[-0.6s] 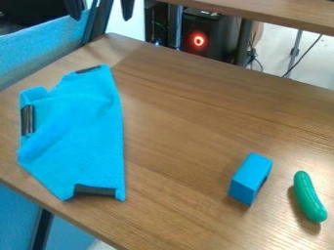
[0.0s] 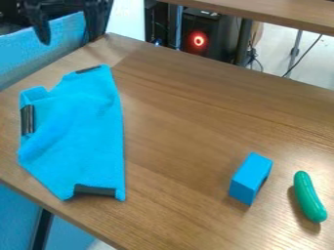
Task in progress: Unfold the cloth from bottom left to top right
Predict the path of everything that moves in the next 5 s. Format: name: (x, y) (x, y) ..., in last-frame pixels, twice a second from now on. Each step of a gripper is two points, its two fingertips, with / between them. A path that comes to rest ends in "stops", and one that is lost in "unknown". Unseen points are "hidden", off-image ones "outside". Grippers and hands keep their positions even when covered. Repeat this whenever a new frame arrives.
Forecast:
blue cloth with black tape: (75, 135) (75, 135) (75, 135) (74, 135) (74, 135) (73, 135) (72, 135) (72, 135) (74, 134) (83, 131) (98, 122)
black robot gripper: (46, 44)/(94, 40) (23, 70)/(58, 65) (0, 95)/(23, 89) (1, 107)/(32, 103) (2, 120)/(40, 116) (3, 128)/(45, 126) (7, 122)/(36, 121) (12, 116)/(27, 116) (35, 102)/(42, 102) (89, 80)/(96, 80) (162, 85)/(169, 88)

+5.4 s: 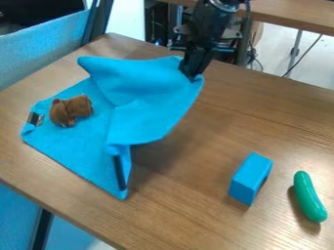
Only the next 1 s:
blue cloth with black tape: (110, 118) (132, 125) (136, 129)
black robot gripper: (185, 76)/(192, 79) (209, 73)/(215, 77) (221, 83)/(228, 87)

